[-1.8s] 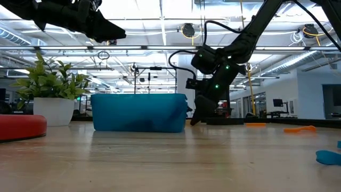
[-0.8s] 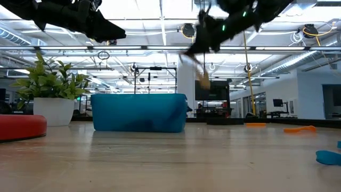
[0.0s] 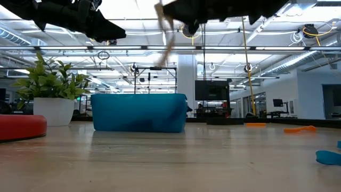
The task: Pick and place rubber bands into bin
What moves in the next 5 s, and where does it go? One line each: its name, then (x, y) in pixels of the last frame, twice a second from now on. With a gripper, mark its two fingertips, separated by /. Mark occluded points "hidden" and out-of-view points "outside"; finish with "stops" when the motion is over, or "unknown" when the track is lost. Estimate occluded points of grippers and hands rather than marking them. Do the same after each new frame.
tan rubber band: (165, 33) (153, 76) (151, 94) (149, 106) hidden hidden hidden hidden hidden hidden hidden
robot's right gripper: (161, 11)/(161, 11) (151, 65)/(151, 65) (155, 89)/(155, 89) (161, 97)/(161, 97) (160, 97)/(161, 97) (177, 75)/(177, 76) (190, 64)/(192, 63) (206, 94)/(210, 93) (209, 115)/(212, 114) (213, 125)/(215, 123) (215, 125)/(215, 124)

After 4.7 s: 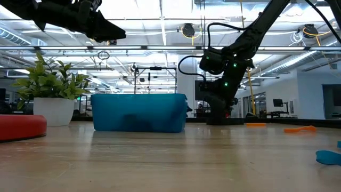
black rubber band: (225, 122) (224, 122) (207, 102) (194, 44) (184, 31) (173, 58) (164, 81) (161, 88) (162, 93) (163, 95) (163, 95)
robot's right gripper: (214, 125)/(216, 124) (213, 124)/(213, 124) (204, 94)/(204, 94) (182, 20)/(182, 20) (171, 2)/(171, 2) (156, 32)/(156, 32) (151, 68)/(151, 68) (151, 74)/(151, 74) (153, 80)/(154, 80) (158, 87)/(158, 87) (158, 87)/(158, 87)

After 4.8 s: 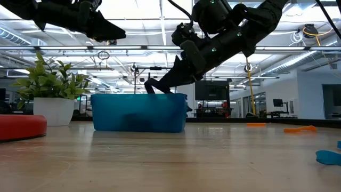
orange rubber band: (256, 124) (256, 124) (256, 124) (256, 124) (256, 124) (256, 124) (256, 124) (256, 124) (256, 124) (246, 111) (219, 76)
robot's right gripper: (158, 87)/(158, 87) (158, 88)/(158, 88) (158, 87)/(159, 88) (162, 82)/(163, 84) (203, 82)/(206, 83) (226, 94)/(230, 93) (239, 112)/(244, 112) (243, 120)/(249, 119) (248, 126)/(252, 126) (246, 122)/(246, 122) (204, 67)/(204, 67)

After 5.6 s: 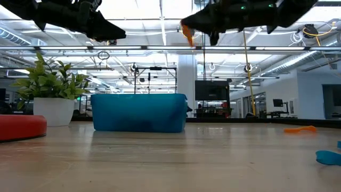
orange rubber band: (187, 34) (153, 78) hidden hidden hidden hidden hidden hidden hidden hidden hidden
robot's right gripper: (183, 23)/(183, 23) (151, 65)/(151, 65) (149, 96)/(149, 96) (149, 96)/(150, 97) (162, 72)/(162, 76) (247, 89)/(246, 90) (304, 123)/(298, 122) (307, 139)/(300, 137) (316, 143)/(311, 142) stops

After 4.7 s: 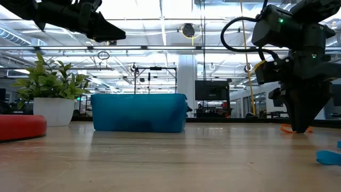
orange rubber band: (296, 129) (296, 129) (297, 129) (273, 104) (234, 73) (203, 84) (172, 94) hidden hidden hidden hidden
robot's right gripper: (316, 143)/(313, 143) (316, 144)/(312, 143) (328, 154)/(328, 154) (287, 126)/(287, 126) (227, 51)/(227, 51) (193, 30)/(193, 30) (165, 78)/(165, 78) (164, 103)/(164, 103) (161, 100)/(160, 100) (193, 74)/(190, 78) (283, 66)/(276, 72)

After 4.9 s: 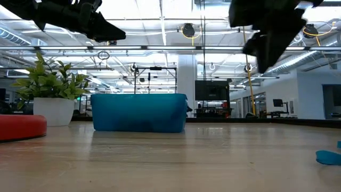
blue rubber band: hidden hidden hidden hidden hidden (309, 104) (239, 24) (202, 12) (166, 57) (158, 87) (157, 100)
robot's right gripper: (269, 66)/(262, 73) (330, 91)/(321, 94) outside/(340, 122) outside outside (323, 113)/(323, 113) (229, 22)/(229, 22) (204, 12)/(204, 12) (165, 49)/(165, 49) (161, 91)/(161, 91) (161, 94)/(161, 94)

